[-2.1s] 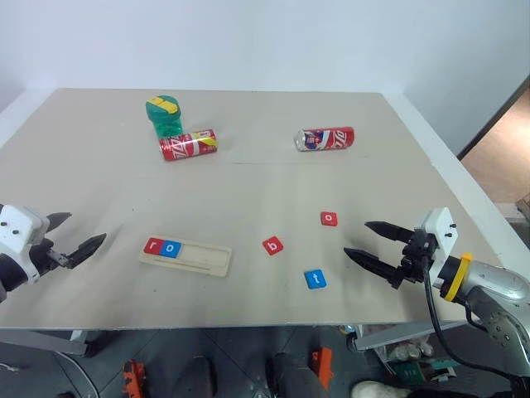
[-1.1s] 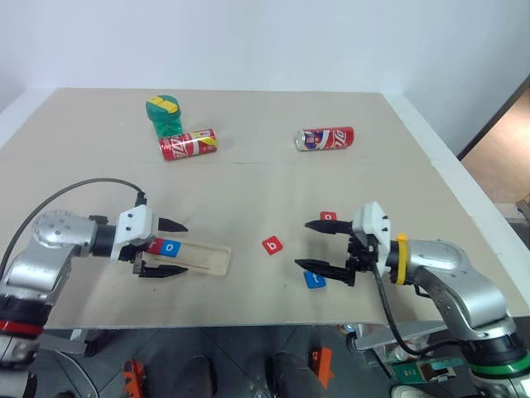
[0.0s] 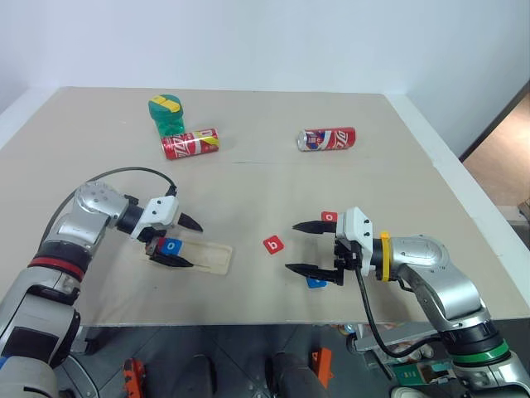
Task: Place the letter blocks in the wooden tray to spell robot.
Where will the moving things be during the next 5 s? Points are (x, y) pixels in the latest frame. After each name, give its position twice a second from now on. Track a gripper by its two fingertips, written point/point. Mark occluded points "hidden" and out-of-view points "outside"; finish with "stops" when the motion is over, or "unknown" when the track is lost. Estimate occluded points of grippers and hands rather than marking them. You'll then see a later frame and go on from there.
wooden tray: (185, 255) (185, 255) (191, 253) (202, 248) (222, 241) (235, 243) (237, 244) (237, 247) stops
red letter r block: (154, 245) (154, 245) (159, 242) (171, 237) (192, 235) (204, 238) stops
blue letter o block: (171, 247) (171, 247) (175, 245) (187, 240) (209, 235) (221, 238) stops
red letter b block: (272, 245) (272, 245) (274, 244) (275, 244) (276, 244) (285, 244) (287, 244) (287, 244) (284, 231) (276, 216) (261, 225)
left gripper: (204, 231)/(195, 265) (203, 235)/(190, 271) (203, 238)/(192, 270) (213, 233)/(205, 262) (230, 225)/(231, 254) (241, 227)/(244, 257) (240, 226)/(245, 257) (223, 226)/(232, 259) (208, 233)/(225, 266) (195, 237)/(222, 266) (198, 239)/(226, 268)
right gripper: (291, 227)/(285, 265) (292, 229)/(284, 266) (283, 208)/(273, 247) (284, 208)/(274, 248) (285, 209)/(275, 247) (287, 210)/(277, 247) (294, 214)/(285, 249) (290, 220)/(282, 252) (284, 214)/(278, 240) (274, 207)/(269, 223) (258, 216)/(253, 232)

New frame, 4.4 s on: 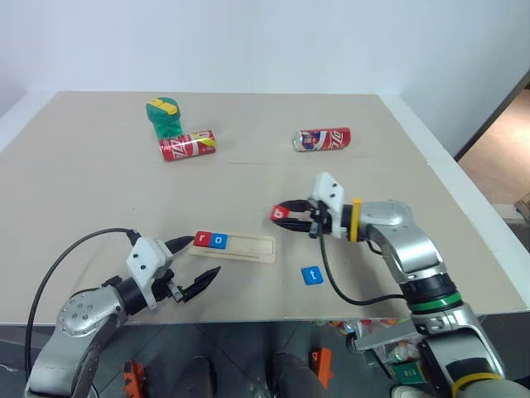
red letter b block: (279, 214) (264, 223) (248, 233) (237, 240) (237, 242) (232, 242) stops
left gripper: (195, 237)/(221, 266) (198, 239)/(225, 267) (201, 240)/(229, 269) (203, 241)/(232, 269) (206, 243)/(234, 276) (201, 240)/(228, 270) (198, 239)/(226, 267) (201, 241)/(227, 270) (213, 248)/(237, 283) stops
right gripper: (277, 205)/(272, 221) (261, 214)/(256, 230) (245, 224)/(241, 240) (232, 230)/(229, 250) (279, 185)/(267, 206) (248, 207)/(244, 214) (235, 225)/(234, 228) (245, 218)/(242, 225) (302, 177)/(291, 202) (324, 197)/(314, 221) (321, 209)/(312, 227)

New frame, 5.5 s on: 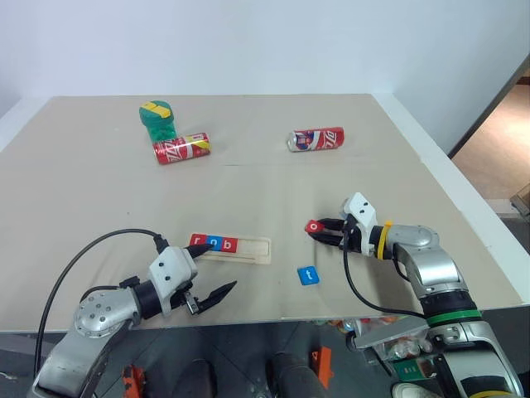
red letter o block: (314, 227) (257, 232) (251, 242) (248, 245) stops
left gripper: (214, 245)/(238, 280) (195, 236)/(225, 262) (195, 238)/(225, 264) (195, 240)/(224, 266) (208, 255)/(231, 289) (222, 269)/(238, 312) (205, 247)/(229, 281) (206, 250)/(230, 284) (223, 276)/(236, 321) (228, 282)/(239, 332) (223, 272)/(235, 319)
right gripper: (316, 221)/(307, 233) (256, 224)/(252, 241) (250, 234)/(246, 251) (247, 237)/(243, 255) (247, 240)/(245, 253) (248, 242)/(246, 251) (243, 258)/(241, 261) (237, 251)/(234, 256) (281, 248)/(275, 278) (306, 258)/(299, 292) (308, 261)/(299, 285)

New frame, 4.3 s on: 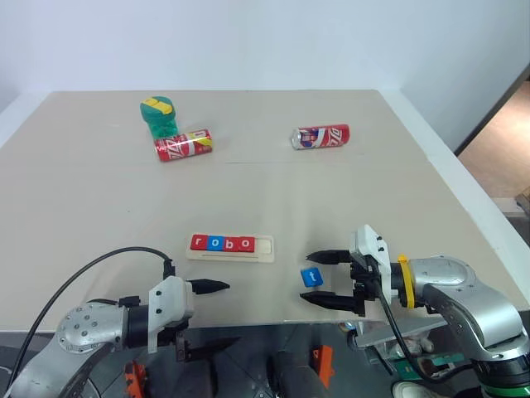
blue letter t block: (311, 277) (312, 276) (313, 275) (311, 266) (304, 243) (304, 242) (304, 242) (299, 241) (280, 241) (265, 245) (266, 246)
left gripper: (230, 286)/(240, 337) (225, 276)/(237, 324) (220, 265)/(233, 311) (216, 257)/(230, 300) (217, 257)/(232, 300) (223, 254)/(238, 297) (228, 247)/(244, 291) (223, 245)/(241, 286) (214, 240)/(234, 278) (208, 237)/(229, 273) (204, 239)/(225, 275)
right gripper: (306, 257)/(299, 295) (308, 260)/(299, 288) (310, 263)/(299, 281) (310, 258)/(297, 267) (310, 225)/(293, 233) (308, 213)/(294, 231) (294, 226)/(293, 250) (288, 233)/(286, 248) (271, 232)/(267, 249) (256, 232)/(252, 252) (273, 201)/(260, 221)

